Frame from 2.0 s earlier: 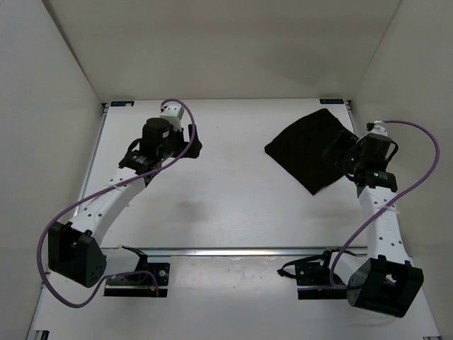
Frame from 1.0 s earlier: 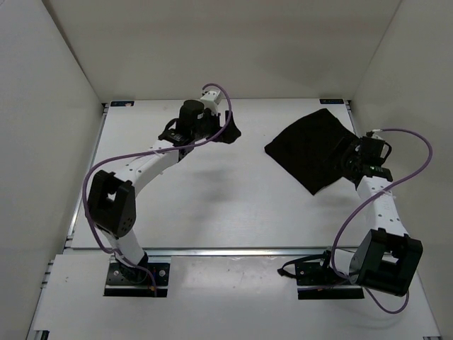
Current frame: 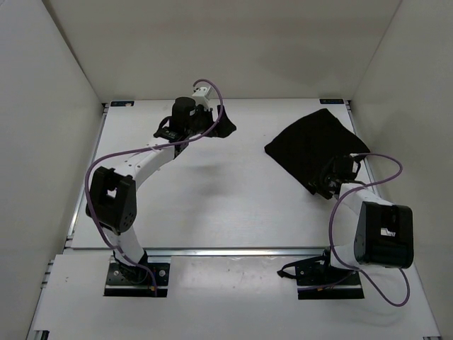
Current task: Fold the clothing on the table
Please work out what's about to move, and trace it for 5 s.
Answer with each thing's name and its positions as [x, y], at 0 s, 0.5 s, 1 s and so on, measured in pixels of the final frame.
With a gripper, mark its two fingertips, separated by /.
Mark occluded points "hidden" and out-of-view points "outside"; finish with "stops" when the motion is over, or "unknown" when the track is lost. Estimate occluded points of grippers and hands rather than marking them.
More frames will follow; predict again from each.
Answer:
black cloth: [316, 150] [313, 150] [307, 162] [304, 170] [302, 170] [274, 165] [245, 171] [239, 175] [240, 161] [242, 137] [231, 182]
robot's left gripper: [218, 125]/[237, 127] [228, 135]/[246, 137] [230, 153]/[247, 155] [242, 163]/[258, 165] [250, 166]/[251, 166] [225, 167]/[225, 167] [206, 202]/[206, 202] [196, 189]/[196, 189] [205, 135]/[205, 135] [209, 115]/[209, 115] [193, 180]/[193, 180]
robot's right gripper: [311, 184]/[315, 189] [303, 188]/[303, 188] [291, 209]/[291, 209] [290, 213]/[290, 213] [291, 214]/[291, 214] [294, 193]/[294, 193] [283, 208]/[283, 208] [283, 193]/[283, 193] [289, 141]/[289, 141] [298, 134]/[298, 134] [279, 203]/[279, 203]

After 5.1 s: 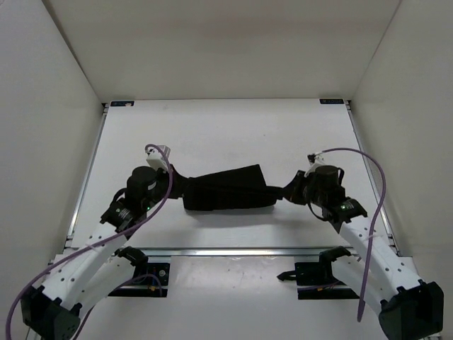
black cloth: [229, 190] [227, 187] [224, 157] [238, 135] [233, 188] [224, 196] stops
robot's left gripper: [191, 177]/[191, 177] [188, 177]/[188, 177] [186, 146]/[186, 146] [195, 138]/[195, 138] [189, 183]/[189, 183] [187, 183]/[187, 183] [177, 171]/[188, 168] [195, 186]/[195, 186] [197, 192]/[197, 192] [186, 188]/[195, 186] [184, 193]/[184, 193]
robot's right gripper: [281, 192]/[281, 192] [266, 169]/[266, 169] [267, 139]/[267, 139] [292, 140]/[292, 140] [281, 192]/[281, 192] [274, 178]/[275, 178] [267, 175]/[275, 175] [252, 186]/[252, 186] [245, 169]/[247, 169] [254, 184]/[270, 183] [252, 187]/[260, 186]

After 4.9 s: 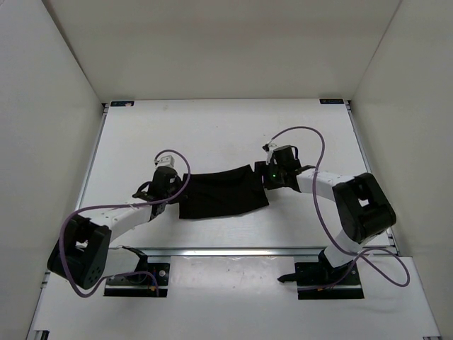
black cloth: [223, 194] [228, 187] [232, 181] [228, 189] [227, 190] [227, 191] [227, 191] [225, 192] [220, 194] stops
robot's left gripper: [184, 192]/[184, 192] [187, 195]/[187, 195] [204, 194]/[205, 194] [213, 195]/[213, 195] [210, 195]/[210, 195] [200, 182]/[200, 182] [209, 181]/[209, 181] [217, 183]/[217, 183] [214, 184]/[214, 184] [212, 182]/[212, 182] [202, 166]/[213, 165]
robot's right gripper: [252, 187]/[261, 186] [256, 186]/[256, 186] [248, 163]/[248, 163] [220, 183]/[220, 183] [208, 192]/[221, 188] [238, 173]/[241, 172] [235, 183]/[237, 182] [230, 187]/[231, 187] [220, 198]/[221, 197] [211, 212]/[212, 211] [240, 174]/[245, 174]

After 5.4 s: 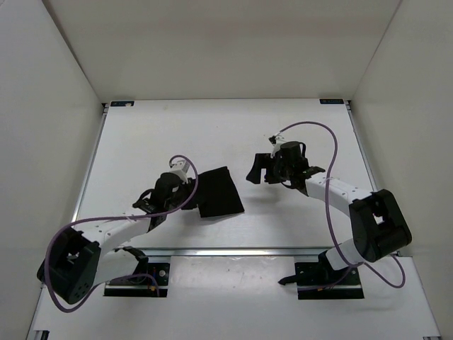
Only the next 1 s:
robot's left gripper: [203, 198]/[206, 198] [200, 206]/[205, 206] [178, 177]/[200, 176]
robot's right gripper: [248, 178]/[263, 176] [257, 176]/[274, 177] [263, 169]/[284, 170]

